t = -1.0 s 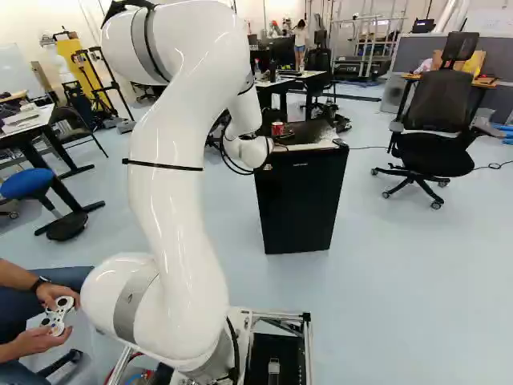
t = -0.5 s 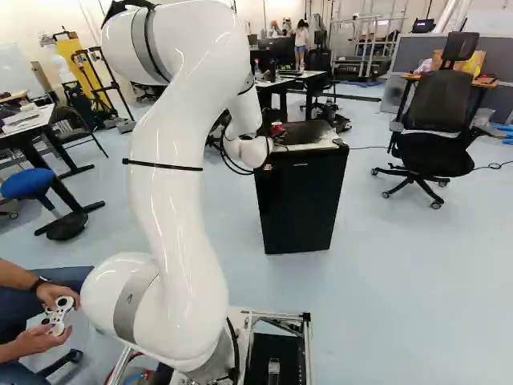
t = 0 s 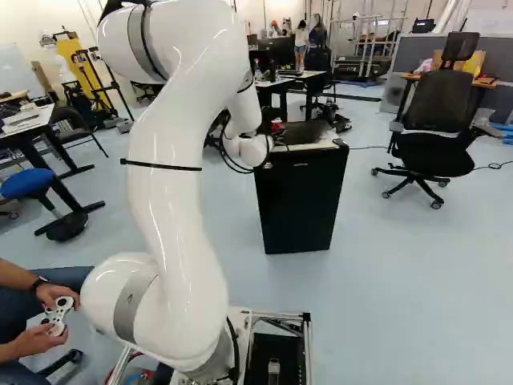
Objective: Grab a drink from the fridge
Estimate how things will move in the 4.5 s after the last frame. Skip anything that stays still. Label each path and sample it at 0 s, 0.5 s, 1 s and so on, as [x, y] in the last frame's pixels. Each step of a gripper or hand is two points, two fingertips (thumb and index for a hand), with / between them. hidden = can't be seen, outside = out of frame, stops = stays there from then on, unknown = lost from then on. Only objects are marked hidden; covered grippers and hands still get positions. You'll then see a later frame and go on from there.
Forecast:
red drink can: [277, 127] [276, 123] [275, 120] [273, 119] [267, 121] [258, 129] [247, 142] [240, 154] [236, 164] [235, 167]
white and black game controller: [57, 316] [55, 323] [53, 331] [46, 336] [36, 334] [34, 332] stops
robot gripper: [270, 125]/[283, 128] [270, 122]/[283, 125] [269, 120]/[282, 122] [267, 119]/[280, 121] [260, 121]/[274, 124] [250, 129]/[266, 131] [239, 141]/[256, 144] [231, 154]/[249, 156] [227, 164]/[245, 167] [226, 168]/[245, 170]
hand on the left: [53, 325]/[67, 328] [57, 328]/[67, 334] [61, 331]/[68, 340] [62, 327]/[65, 338] [56, 321]/[58, 331] [53, 324]/[54, 333] [55, 324]/[55, 334] [57, 323]/[56, 334] [53, 326]/[54, 334] outside
hand on the right: [55, 309]/[77, 309] [45, 317]/[70, 315] [36, 325]/[64, 322] [19, 333]/[43, 334] [2, 338]/[13, 349] [1, 341]/[8, 351] [2, 343]/[11, 351] stops

